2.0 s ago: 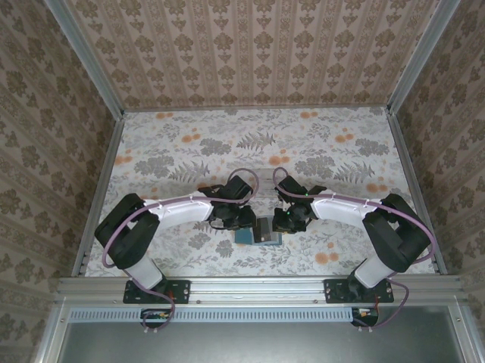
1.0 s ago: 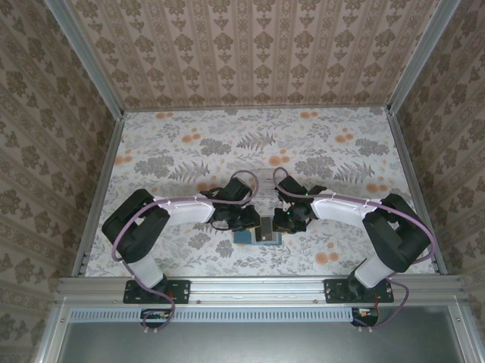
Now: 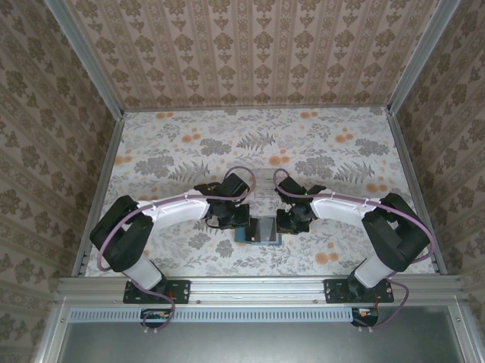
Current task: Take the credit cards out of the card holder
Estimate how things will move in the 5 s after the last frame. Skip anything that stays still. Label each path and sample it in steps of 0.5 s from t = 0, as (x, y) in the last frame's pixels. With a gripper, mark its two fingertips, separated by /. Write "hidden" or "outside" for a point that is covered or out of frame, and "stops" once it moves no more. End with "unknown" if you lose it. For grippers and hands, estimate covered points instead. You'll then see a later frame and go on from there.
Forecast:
black credit card: (252, 230) (248, 229) (249, 229) (249, 229) (249, 228) (252, 226) (254, 229) (256, 231) (255, 224) (254, 203) (264, 188)
robot's left gripper: (245, 224)/(245, 224) (242, 223)/(242, 223) (245, 221)/(245, 221) (245, 221)/(245, 221) (244, 221)/(245, 221) (251, 219)/(252, 219) (254, 225)/(257, 225) (255, 228)/(255, 228) (254, 221)/(254, 221) (251, 193)/(252, 193) (259, 176)/(259, 176)
robot's right gripper: (281, 231)/(284, 231) (283, 231)/(286, 232) (269, 226)/(276, 228) (263, 228)/(266, 229) (273, 226)/(273, 226) (277, 228)/(277, 228) (277, 228)/(277, 229) (277, 224)/(277, 224) (280, 221)/(287, 220) (287, 214)/(296, 213) (301, 209)/(310, 209)

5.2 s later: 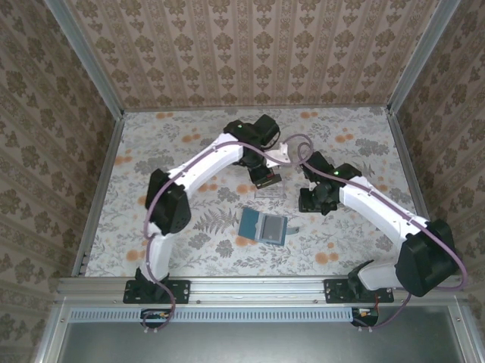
black credit card: (268, 181) (267, 182) (266, 183) (266, 187) (266, 191) (264, 194) (262, 188) (262, 188) (262, 188) (262, 188) hidden
robot's left gripper: (266, 180)/(266, 180) (266, 174)/(266, 174) (265, 181)/(265, 181) (266, 182)/(266, 182) (265, 189)/(265, 189) (263, 191)/(263, 193) (262, 181)/(262, 188) (263, 168)/(264, 174) (253, 170)/(258, 175) (254, 181)/(260, 183) (272, 196)/(276, 197)
robot's right gripper: (305, 208)/(314, 208) (317, 210)/(327, 210) (319, 211)/(328, 211) (319, 211)/(328, 211) (319, 211)/(328, 211) (319, 211)/(328, 211) (318, 211)/(328, 211) (315, 213)/(324, 214) (302, 213)/(310, 214) (295, 212)/(304, 214) (294, 220)/(300, 222)

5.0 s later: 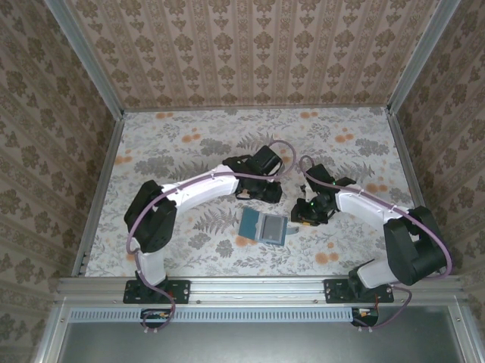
robot's left gripper: (272, 196)/(277, 198) (275, 215)/(278, 216) (283, 221)/(286, 221) (280, 226)/(283, 226) (276, 230)/(280, 229) (268, 226)/(275, 227) (256, 224)/(266, 228) (252, 224)/(255, 225) (252, 229)/(254, 229) (246, 223)/(252, 225) (271, 215)/(275, 215)
robot's right gripper: (294, 221)/(300, 222) (291, 223)/(298, 225) (292, 229)/(296, 230) (292, 229)/(298, 230) (292, 232)/(298, 233) (292, 232)/(299, 233) (292, 232)/(299, 233) (294, 231)/(301, 232) (297, 228)/(305, 228) (300, 223)/(309, 224) (288, 224)/(294, 225)

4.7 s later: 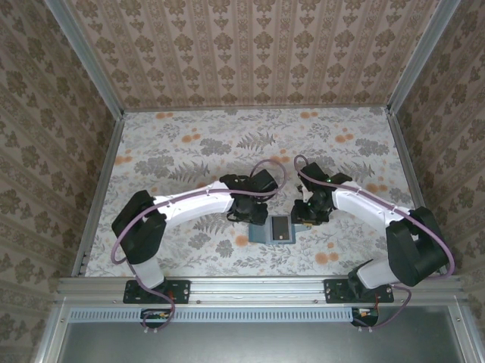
black credit card: (280, 228) (280, 228) (280, 228) (280, 228) (279, 228) (277, 228) (275, 228) (273, 228) (271, 228) (268, 227) (264, 227)
robot's left gripper: (254, 219)/(260, 220) (273, 218)/(276, 218) (273, 222)/(276, 221) (272, 223)/(276, 222) (269, 223)/(274, 223) (265, 222)/(273, 221) (262, 224)/(270, 224) (263, 225)/(268, 224) (269, 221)/(269, 221) (259, 224)/(259, 224) (258, 219)/(258, 219)
robot's right gripper: (295, 222)/(303, 223) (287, 224)/(294, 225) (287, 225)/(293, 226) (284, 226)/(289, 227) (284, 227)/(290, 228) (288, 228)/(294, 230) (281, 225)/(287, 226) stops

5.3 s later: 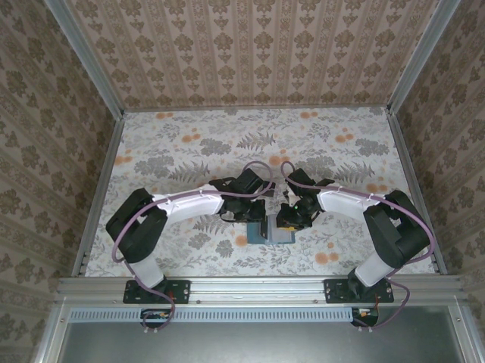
black credit card: (264, 227) (268, 231) (264, 228) (261, 220) (261, 201) (260, 183) (263, 178) (261, 181) stops
robot's left gripper: (261, 219)/(262, 219) (265, 226)/(267, 226) (263, 226)/(263, 226) (261, 221)/(261, 221) (260, 205)/(260, 205) (258, 183)/(258, 183) (262, 177)/(262, 177) (262, 179)/(262, 179) (261, 182)/(261, 182) (261, 185)/(261, 185) (259, 184)/(260, 188)
robot's right gripper: (279, 227)/(284, 228) (280, 227)/(285, 228) (282, 228)/(288, 229) (288, 221)/(294, 221) (297, 216)/(304, 217) (303, 215)/(309, 216) (307, 213)/(313, 214) stops

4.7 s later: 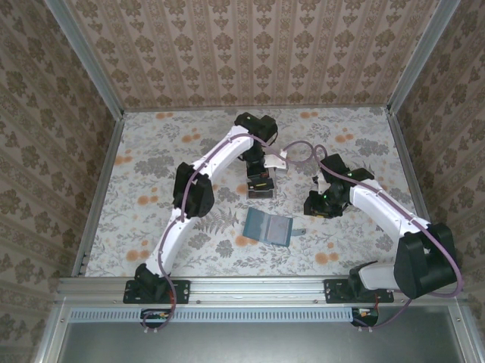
robot's left gripper: (261, 185)/(261, 185) (258, 181)/(259, 186) (258, 164)/(262, 168) (258, 172)/(262, 174) (274, 187)/(277, 190) (275, 206)/(279, 207) (275, 215)/(280, 215) (277, 222)/(284, 222) (279, 225)/(286, 225) (269, 225)/(276, 226) (258, 222)/(268, 224)
robot's right gripper: (307, 213)/(314, 214) (307, 213)/(314, 214) (302, 219)/(311, 221) (299, 230)/(306, 233) (299, 227)/(301, 227) (297, 221)/(299, 222) (297, 222)/(299, 222) (296, 224)/(298, 225) stops

